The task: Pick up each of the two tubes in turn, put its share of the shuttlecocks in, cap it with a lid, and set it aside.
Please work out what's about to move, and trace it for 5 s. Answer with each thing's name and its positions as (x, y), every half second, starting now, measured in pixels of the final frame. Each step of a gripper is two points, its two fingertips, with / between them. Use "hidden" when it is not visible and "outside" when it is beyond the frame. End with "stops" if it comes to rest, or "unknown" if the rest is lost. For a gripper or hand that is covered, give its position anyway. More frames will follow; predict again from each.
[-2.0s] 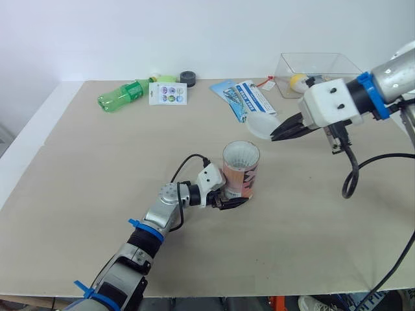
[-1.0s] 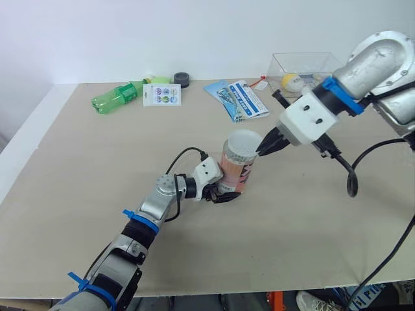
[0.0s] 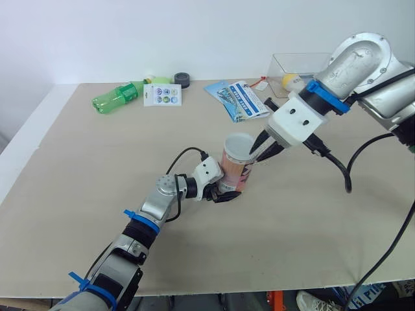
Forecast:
pink patterned shuttlecock tube: (237, 165) (237, 165) (235, 165) (234, 165) (234, 165) (231, 167) (229, 168) (230, 168) (231, 168) (229, 168) (225, 167)
translucent white round lid: (241, 146) (241, 146) (239, 146) (238, 147) (236, 147) (235, 148) (231, 151) (233, 151) (234, 150) (232, 150) (227, 149)
left gripper: (241, 193)/(232, 172) (241, 193)/(232, 172) (241, 193)/(231, 172) (240, 192)/(231, 172) (239, 193)/(230, 173) (237, 194)/(228, 174) (236, 194)/(227, 174) (236, 194)/(227, 174) (236, 195)/(227, 174) (231, 198)/(220, 174) (220, 202)/(210, 177)
right gripper: (249, 154)/(256, 161) (235, 132)/(252, 155) (231, 137)/(239, 150) (227, 142)/(227, 147) (226, 145)/(226, 150) (225, 146)/(225, 151) (220, 149)/(220, 154) (228, 144)/(228, 149) (243, 142)/(241, 149) (271, 155)/(261, 170) (249, 166)/(239, 186)

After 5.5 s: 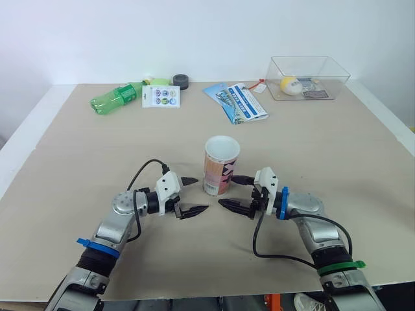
pink patterned shuttlecock tube: (220, 166) (219, 166) (219, 166) (218, 167) (218, 167) (217, 168) (250, 165) (331, 155) (369, 158) (368, 165) (367, 168)
translucent white round lid: (222, 148) (222, 148) (221, 149) (221, 149) (220, 150) (220, 151) (255, 147) (346, 136) (388, 140) (389, 147) (389, 150)
left gripper: (209, 206)/(199, 180) (210, 206)/(200, 180) (212, 205)/(201, 179) (211, 205)/(200, 179) (206, 205)/(194, 179) (201, 205)/(189, 178) (200, 206)/(188, 178) (205, 206)/(194, 177) (211, 207)/(201, 176) (214, 207)/(205, 177) (216, 208)/(206, 178)
right gripper: (227, 178)/(218, 201) (223, 176)/(213, 198) (219, 175)/(207, 196) (216, 174)/(203, 194) (213, 174)/(201, 194) (211, 175)/(199, 193) (241, 170)/(226, 185) (319, 156)/(297, 163) (355, 157)/(331, 161) (355, 168)/(329, 173) (357, 182)/(326, 189)

